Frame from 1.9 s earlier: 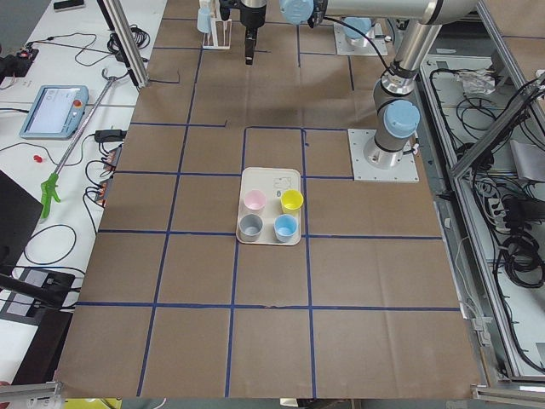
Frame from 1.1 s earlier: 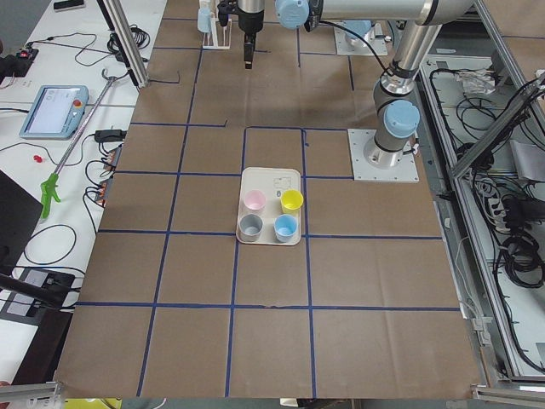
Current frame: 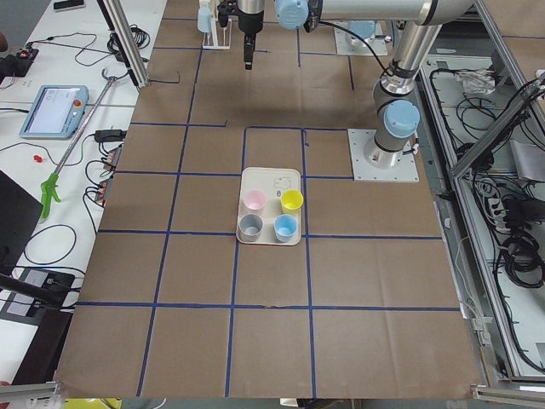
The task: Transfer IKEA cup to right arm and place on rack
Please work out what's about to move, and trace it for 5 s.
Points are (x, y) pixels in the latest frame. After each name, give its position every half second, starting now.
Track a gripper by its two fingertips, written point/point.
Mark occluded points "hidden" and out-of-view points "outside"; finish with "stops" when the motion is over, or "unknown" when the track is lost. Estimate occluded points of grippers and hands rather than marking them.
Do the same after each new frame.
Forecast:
robot's right gripper: outside outside outside (261, 6)/outside (271, 4)/outside (273, 1)/outside stops

